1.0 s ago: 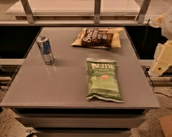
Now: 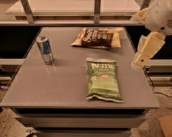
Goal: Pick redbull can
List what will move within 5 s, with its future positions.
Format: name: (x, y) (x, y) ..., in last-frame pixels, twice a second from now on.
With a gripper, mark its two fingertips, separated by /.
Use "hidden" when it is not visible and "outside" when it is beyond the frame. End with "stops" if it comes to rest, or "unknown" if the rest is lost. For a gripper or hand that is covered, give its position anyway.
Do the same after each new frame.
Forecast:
robot gripper: (134, 66)/(131, 20) (108, 64)/(106, 23) (81, 62)/(81, 26) (76, 63)/(78, 29) (70, 64)/(75, 31) (69, 66)/(75, 36) (67, 68)/(76, 40) (62, 66)/(71, 39) (55, 64)/(63, 36) (50, 63)/(56, 37) (48, 58)/(52, 41)

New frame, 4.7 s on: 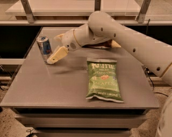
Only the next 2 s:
blue and silver Red Bull can: (45, 50) (45, 49) (44, 47) (41, 49) (32, 58)
robot gripper: (49, 62)/(54, 39) (47, 56)/(51, 42) (46, 53)/(50, 44) (47, 50)/(50, 43) (48, 42)/(49, 40)

